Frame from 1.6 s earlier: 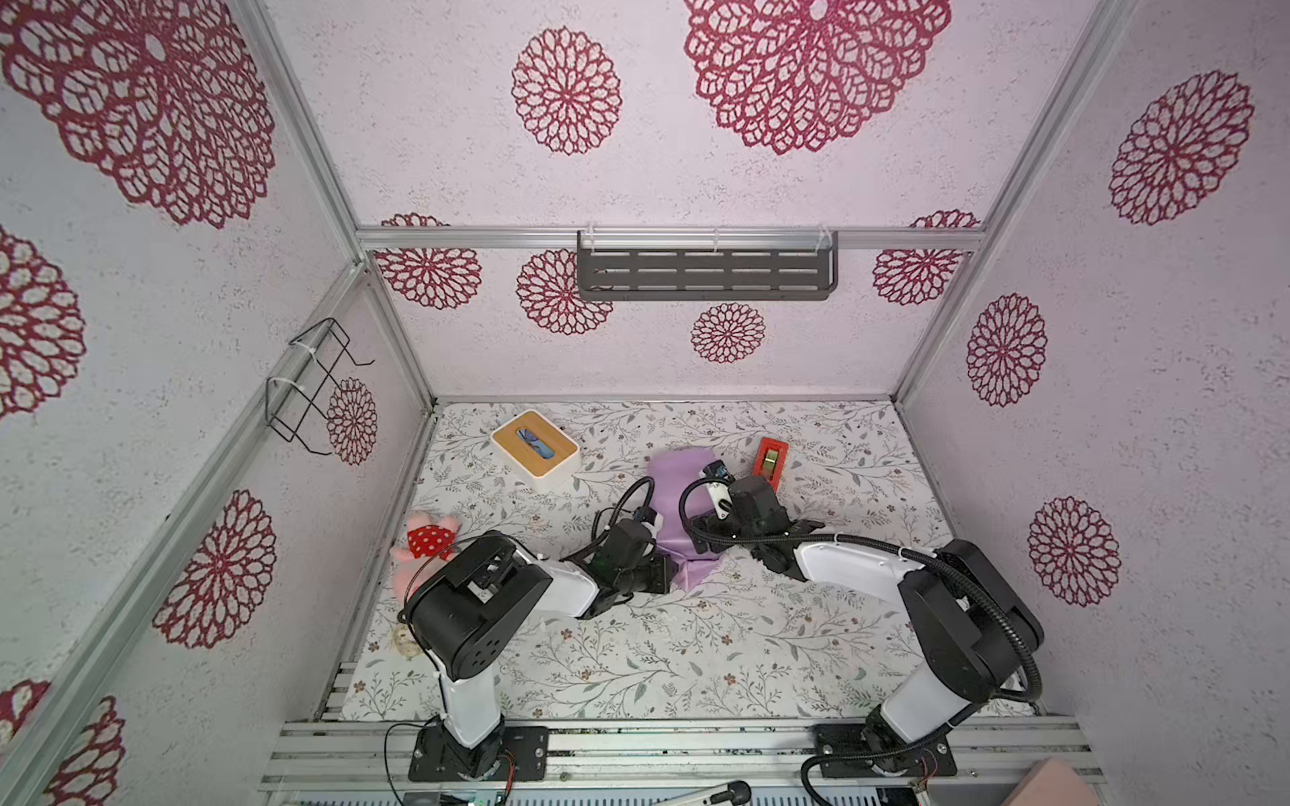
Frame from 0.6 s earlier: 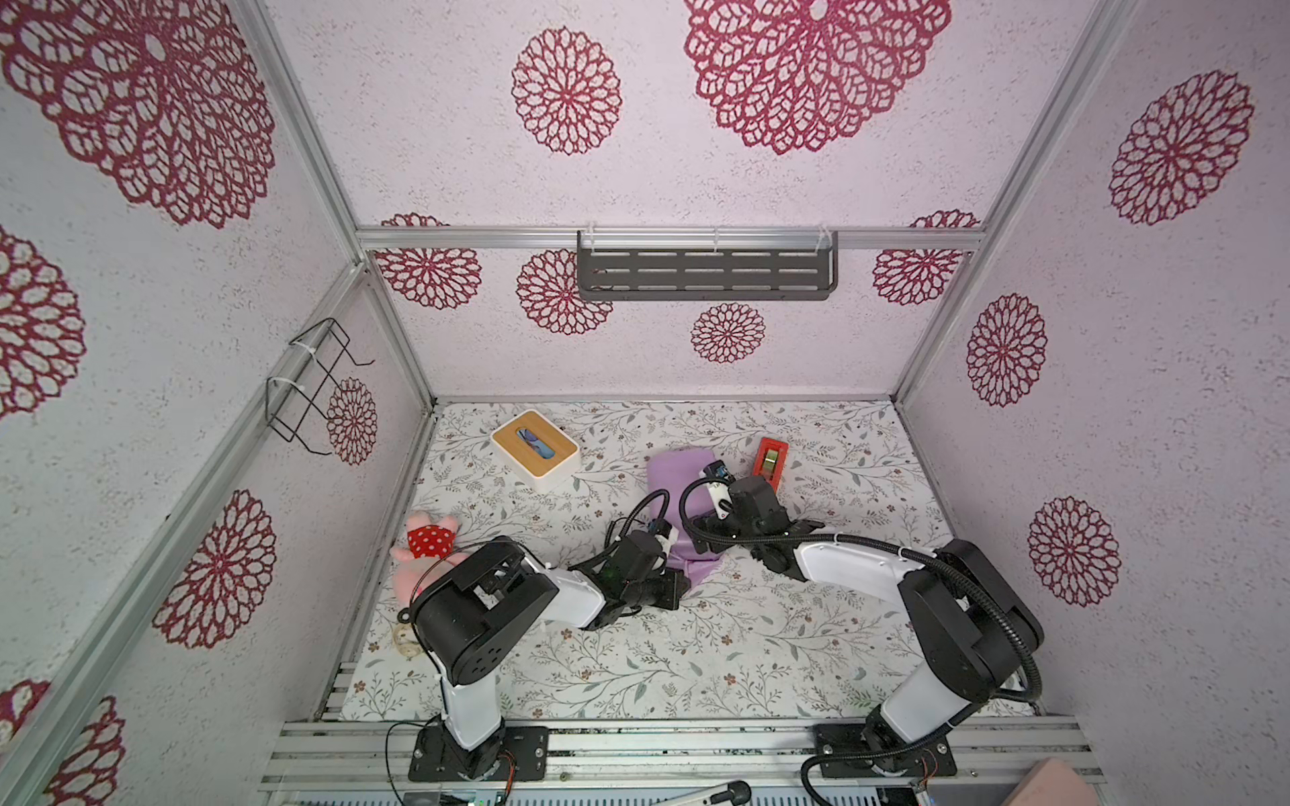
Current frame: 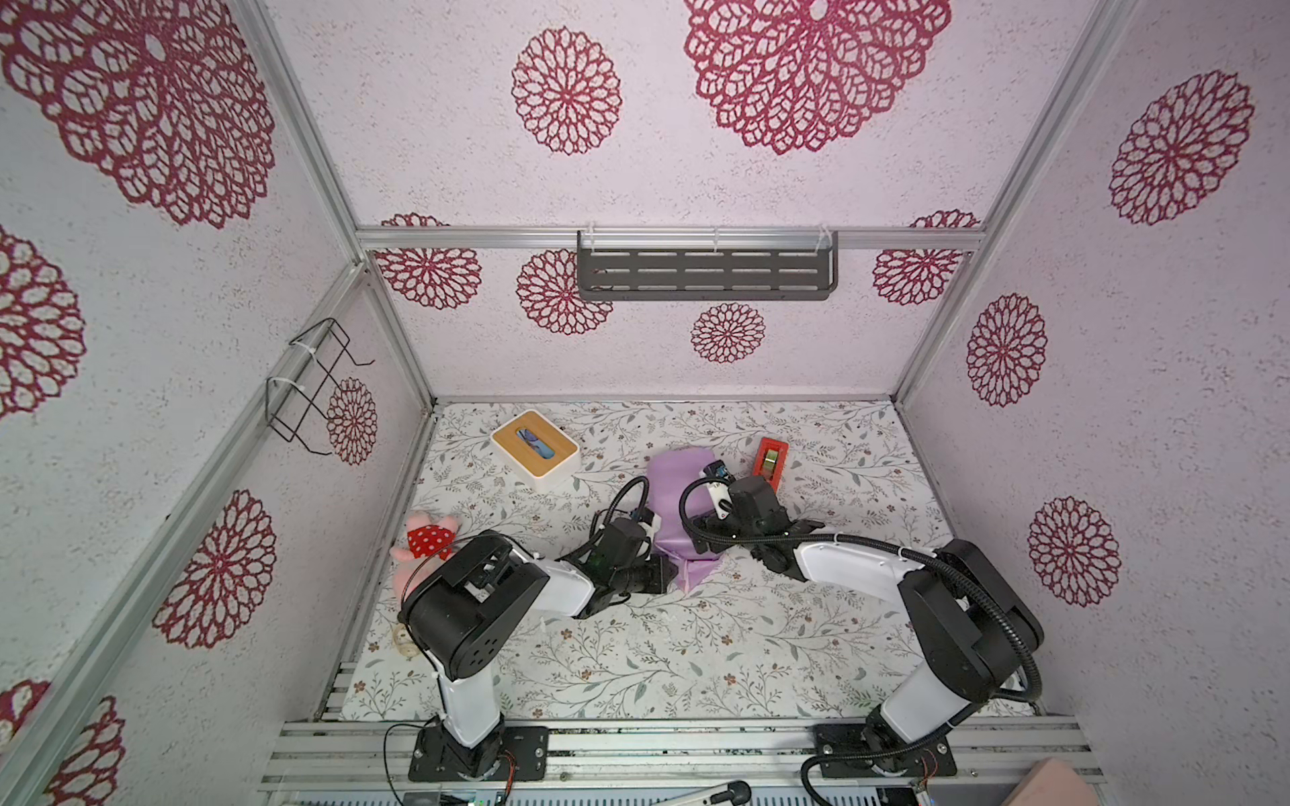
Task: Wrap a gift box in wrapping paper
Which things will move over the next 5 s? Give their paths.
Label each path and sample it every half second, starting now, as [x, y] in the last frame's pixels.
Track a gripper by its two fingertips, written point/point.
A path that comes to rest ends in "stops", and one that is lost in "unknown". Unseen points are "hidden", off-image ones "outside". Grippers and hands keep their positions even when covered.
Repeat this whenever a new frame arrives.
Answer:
robot's left gripper: [674, 571]/[678, 571] [675, 570]/[678, 570] [680, 567]/[684, 567] [668, 572]/[675, 572] [662, 565]/[665, 565] [663, 565]/[667, 565] [683, 586]/[686, 587] [663, 565]/[680, 569] [667, 574]/[678, 594] [661, 572]/[664, 594] [654, 581]/[658, 602]
robot's right gripper: [684, 526]/[722, 509] [684, 526]/[722, 509] [684, 526]/[722, 509] [684, 526]/[722, 509] [684, 526]/[722, 509] [684, 526]/[722, 509] [684, 526]/[722, 509] [677, 521]/[718, 502] [737, 530]/[778, 529] [726, 591]/[750, 596] [683, 601]/[698, 605]

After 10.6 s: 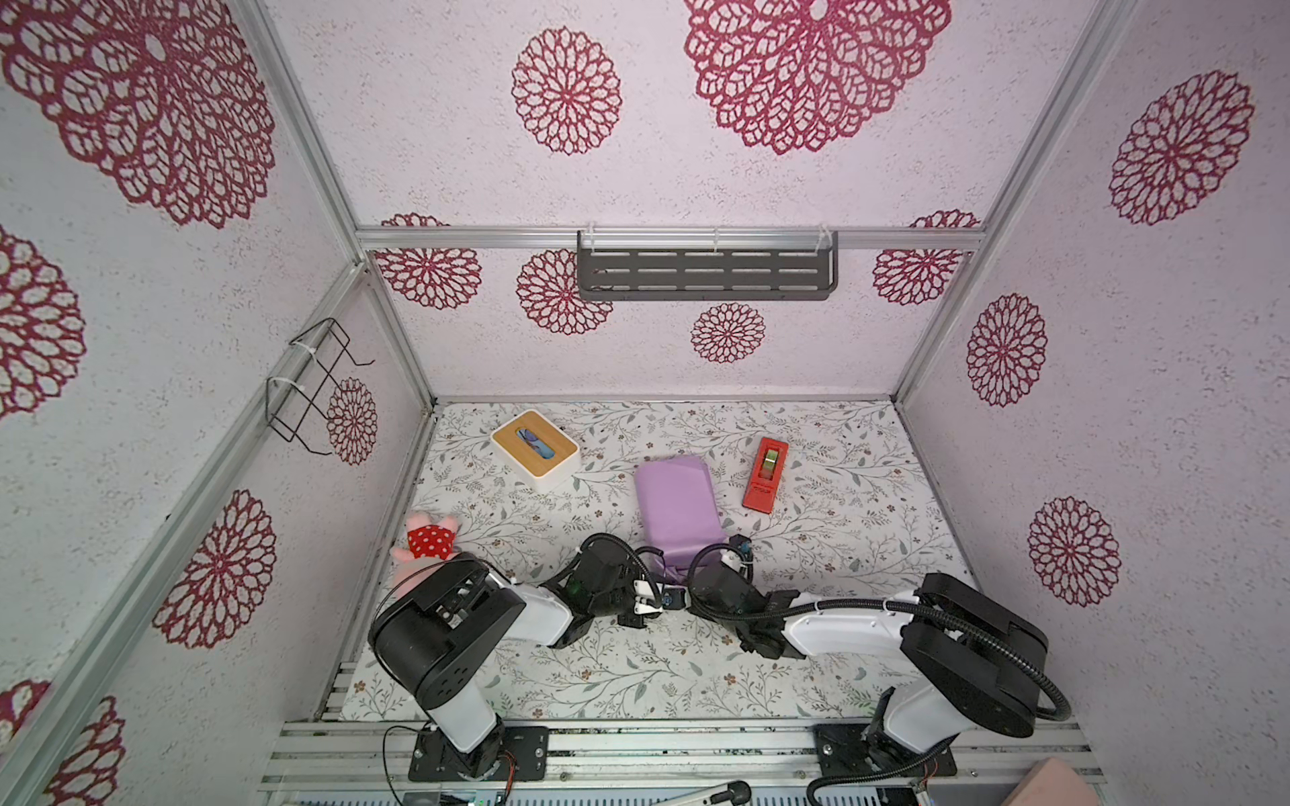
robot's right gripper: [698, 587]/[700, 588] [698, 586]/[700, 587] [699, 587]/[701, 588] [699, 588]/[701, 588] [700, 587]/[701, 588] [700, 588]/[701, 589] [697, 585]/[699, 586] [698, 584]/[699, 585] [708, 568]/[715, 572] [705, 518]/[733, 525] [703, 534]/[735, 537]

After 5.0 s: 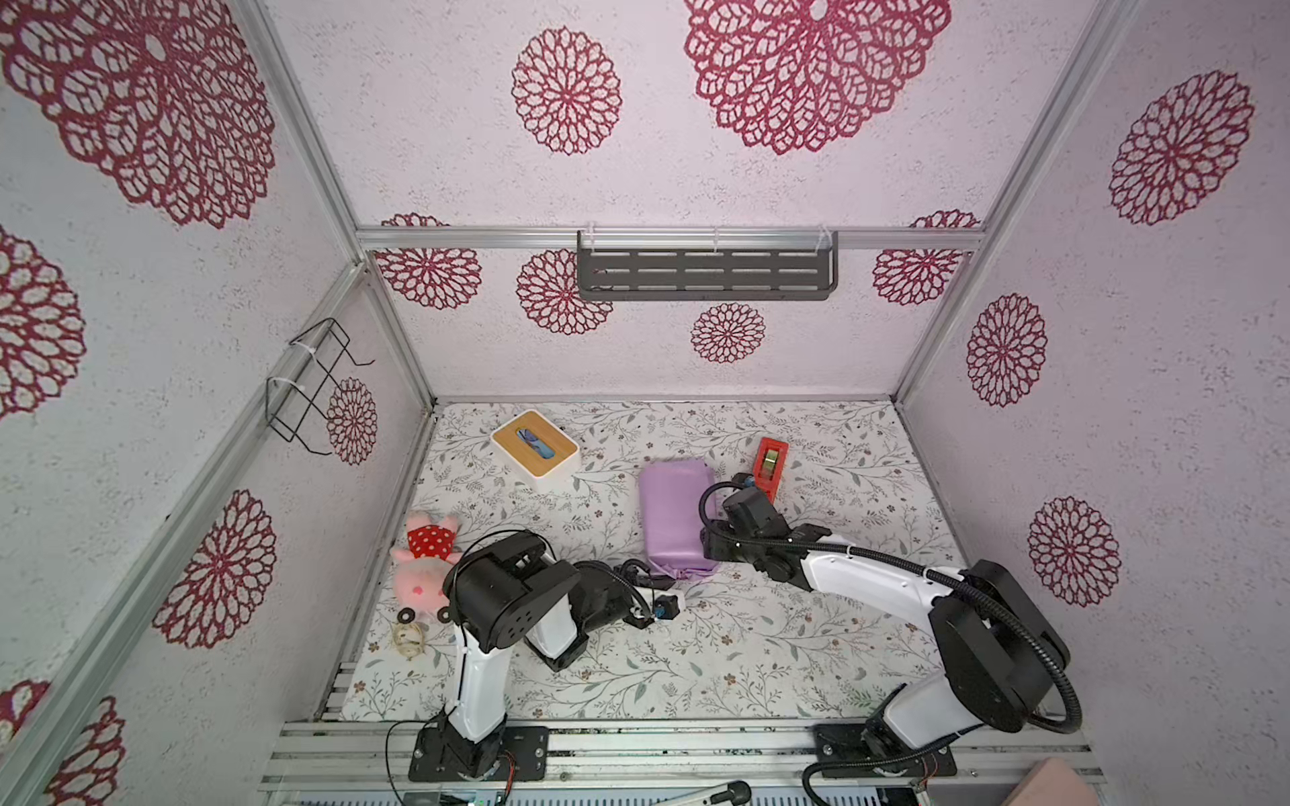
robot's left gripper: [673, 580]/[673, 581] [669, 573]/[669, 574] [671, 564]/[671, 565] [671, 562]/[672, 563] [672, 562]/[672, 562] [672, 561]/[672, 562] [672, 561]/[672, 562] [672, 562]/[673, 562] [673, 560]/[675, 567] [670, 554]/[677, 576] [660, 537]/[674, 577]
robot's right gripper: [703, 534]/[735, 537] [703, 534]/[732, 536] [703, 533]/[732, 534] [697, 528]/[732, 521] [702, 586]/[740, 565] [690, 583]/[726, 561] [687, 573]/[721, 551] [689, 568]/[720, 550] stops

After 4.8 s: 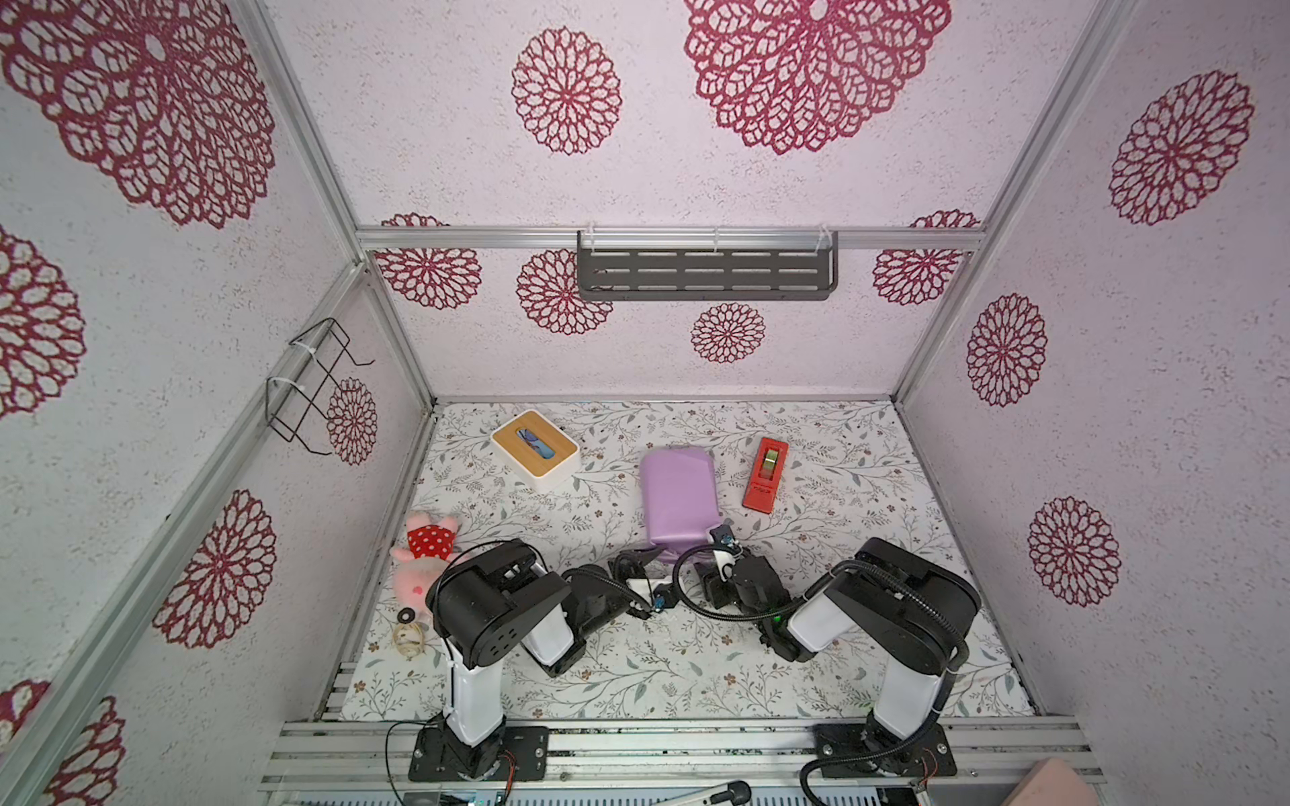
robot's left gripper: [665, 548]/[676, 579] [660, 521]/[673, 568] [666, 517]/[674, 563] [667, 514]/[673, 559] [669, 513]/[675, 554] [670, 517]/[674, 548] stops
robot's right gripper: [696, 563]/[723, 549] [696, 559]/[722, 548] [697, 560]/[721, 549] [697, 560]/[720, 550] [696, 559]/[719, 549] [704, 567]/[734, 555] [695, 560]/[729, 545] [691, 552]/[721, 538] [690, 547]/[716, 536] [692, 547]/[717, 539] [709, 539]/[741, 530]

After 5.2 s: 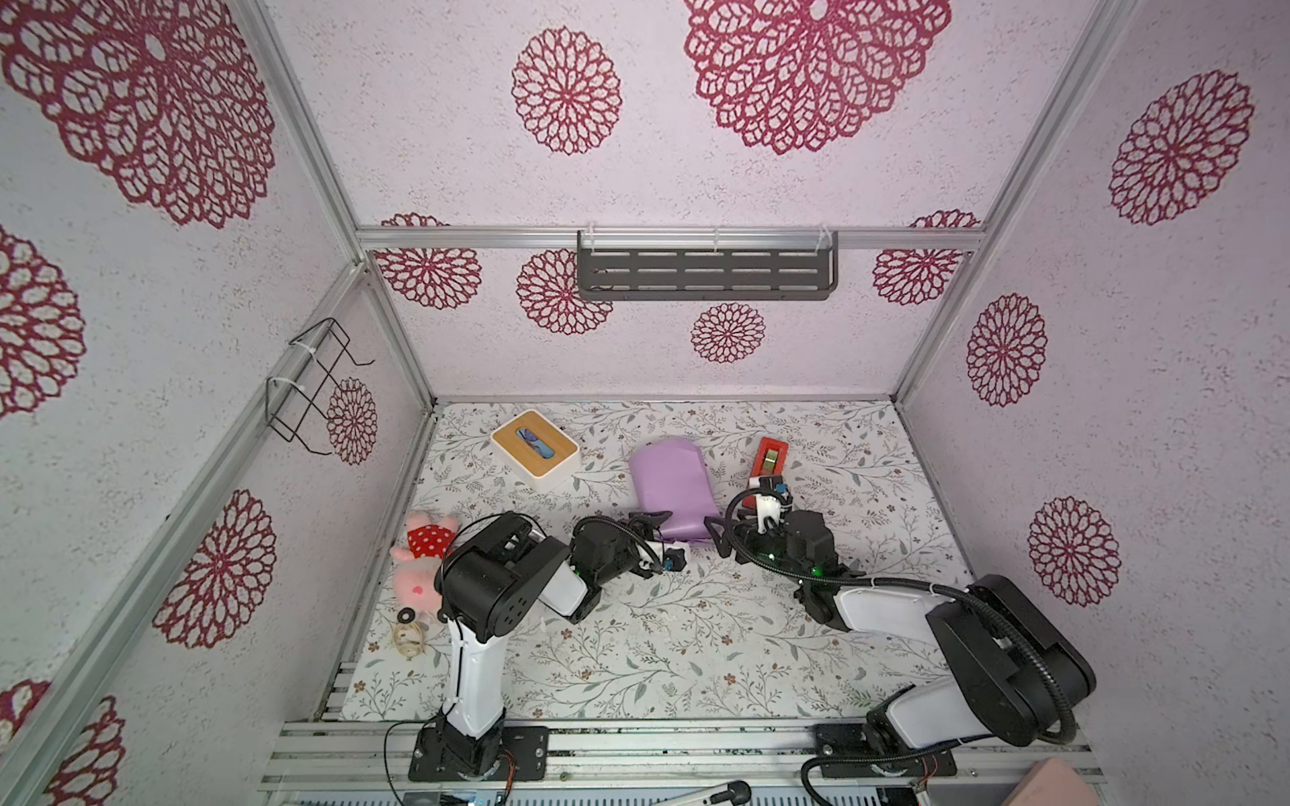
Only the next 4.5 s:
robot's right gripper: [707, 520]/[738, 513] [757, 470]/[789, 478] [775, 461]/[791, 474] [764, 464]/[777, 477] [760, 467]/[770, 479] [763, 473]/[766, 478] [765, 472]/[765, 473] [767, 466]/[767, 467] [763, 478]/[763, 479] [754, 497]/[755, 499]

